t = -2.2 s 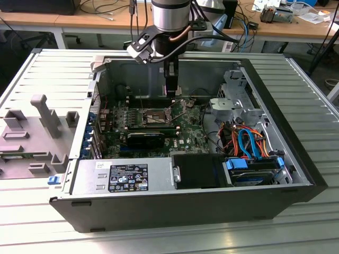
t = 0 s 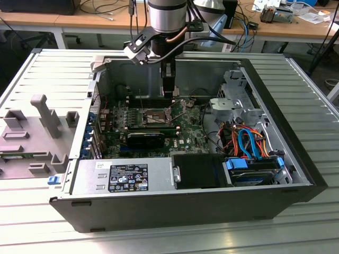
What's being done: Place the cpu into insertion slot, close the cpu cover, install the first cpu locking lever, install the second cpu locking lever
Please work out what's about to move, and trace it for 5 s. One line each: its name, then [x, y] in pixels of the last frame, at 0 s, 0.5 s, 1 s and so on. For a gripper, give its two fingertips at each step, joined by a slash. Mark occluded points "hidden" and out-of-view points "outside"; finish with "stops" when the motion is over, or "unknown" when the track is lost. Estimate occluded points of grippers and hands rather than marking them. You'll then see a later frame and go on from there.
cpu chip: [170, 91] [170, 91] [169, 92] [169, 93] [169, 95] [168, 95] [168, 96] [168, 96] stops
gripper: [168, 98]/[168, 87] [168, 98]/[168, 87] [168, 98]/[168, 87] [167, 100]/[167, 90] [167, 102]/[167, 91] stops

